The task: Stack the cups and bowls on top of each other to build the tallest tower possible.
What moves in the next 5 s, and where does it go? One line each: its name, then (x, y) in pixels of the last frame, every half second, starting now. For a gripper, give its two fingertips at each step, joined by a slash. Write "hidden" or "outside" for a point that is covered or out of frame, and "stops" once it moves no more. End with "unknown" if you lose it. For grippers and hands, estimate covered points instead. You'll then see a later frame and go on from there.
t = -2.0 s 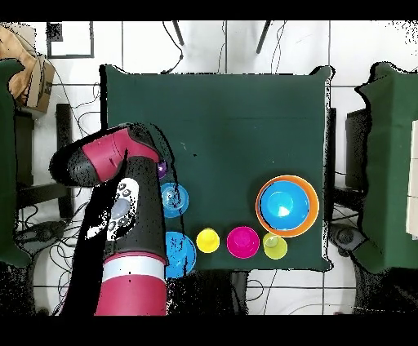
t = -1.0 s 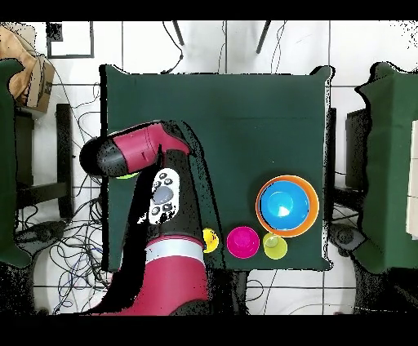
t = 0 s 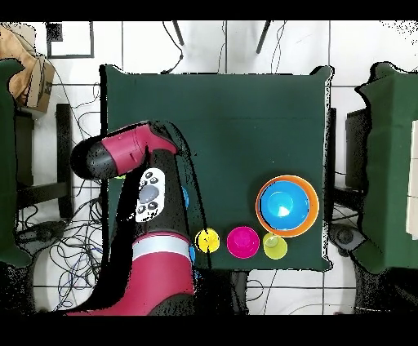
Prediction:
gripper: (135, 136)/(147, 134) (130, 136)/(143, 134) (132, 138)/(144, 136) (133, 141)/(145, 139) (136, 143)/(148, 141) (138, 145)/(150, 143) (139, 144)/(151, 142) stops

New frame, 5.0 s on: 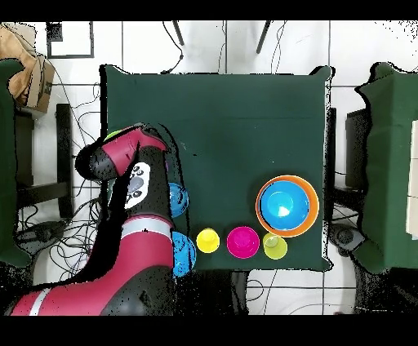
green bowl: (123, 154) (123, 154) (123, 154) (123, 154) (123, 151) (125, 143) (125, 143) (122, 140) (110, 129) (80, 123) (67, 119)
gripper: (139, 142)/(151, 139) (140, 143)/(151, 140) (140, 141)/(151, 137) (140, 140)/(151, 137) (143, 140)/(149, 138) (146, 137)/(147, 137) (146, 136)/(147, 136) (143, 133)/(143, 133) (124, 119)/(124, 119) (86, 114)/(86, 114) (79, 117)/(79, 117)

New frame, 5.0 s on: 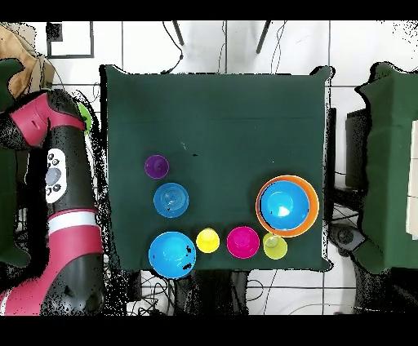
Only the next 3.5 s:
green bowl: (68, 119) (97, 108) (137, 97) (141, 102) (138, 109) (138, 119) (152, 127) (156, 136)
gripper: (80, 117)/(80, 117) (112, 108)/(112, 108) (159, 101)/(159, 101) (165, 104)/(165, 104) (155, 111)/(155, 111) (159, 123)/(159, 123) (177, 131)/(177, 131) (176, 140)/(176, 140)

